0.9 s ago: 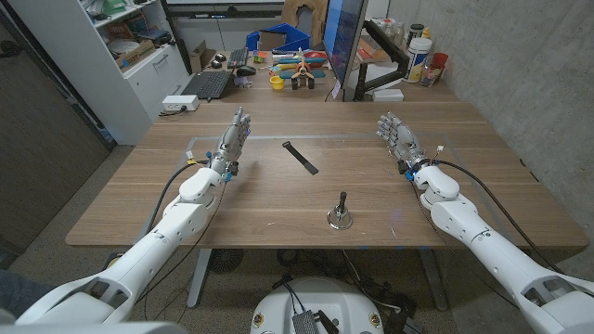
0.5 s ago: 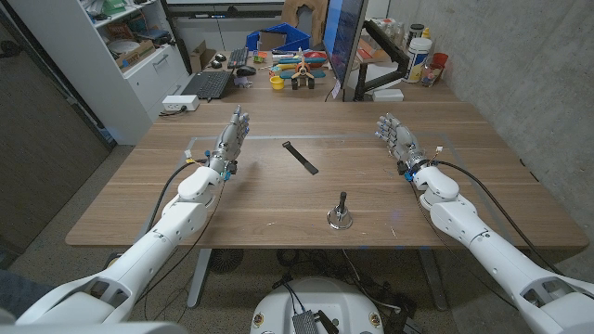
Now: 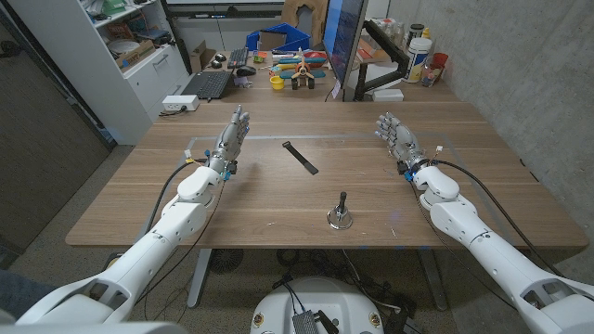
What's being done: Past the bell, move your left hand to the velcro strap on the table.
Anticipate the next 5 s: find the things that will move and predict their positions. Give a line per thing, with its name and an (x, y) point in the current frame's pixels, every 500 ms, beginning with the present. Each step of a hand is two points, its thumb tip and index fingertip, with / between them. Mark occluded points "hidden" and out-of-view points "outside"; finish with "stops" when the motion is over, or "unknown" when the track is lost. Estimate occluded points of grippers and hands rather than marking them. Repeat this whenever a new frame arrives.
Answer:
left robot hand: (246, 113)/(240, 106) (248, 113)/(242, 106) (249, 113)/(245, 106) (249, 112)/(247, 106) (250, 112)/(250, 107) (252, 112)/(253, 108) (254, 112)/(256, 109) (257, 113)/(259, 110) (262, 114)/(262, 112) (267, 116)/(265, 114) (273, 118)/(268, 116)

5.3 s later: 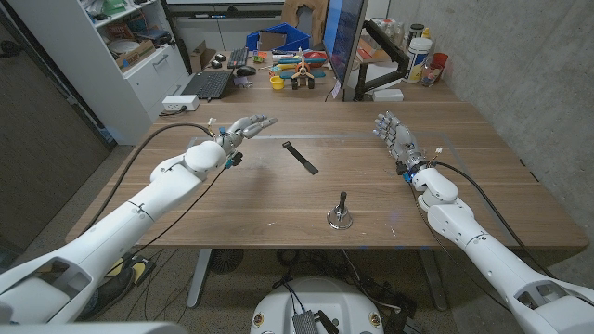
left robot hand: (277, 120)/(270, 117) (280, 122)/(273, 118) (284, 124)/(276, 119) (287, 128)/(278, 121) (291, 130)/(282, 122) (295, 132)/(287, 123) (297, 135)/(290, 125) (300, 139)/(294, 127) (303, 143)/(298, 130) (303, 148)/(300, 134) (303, 152)/(301, 138)

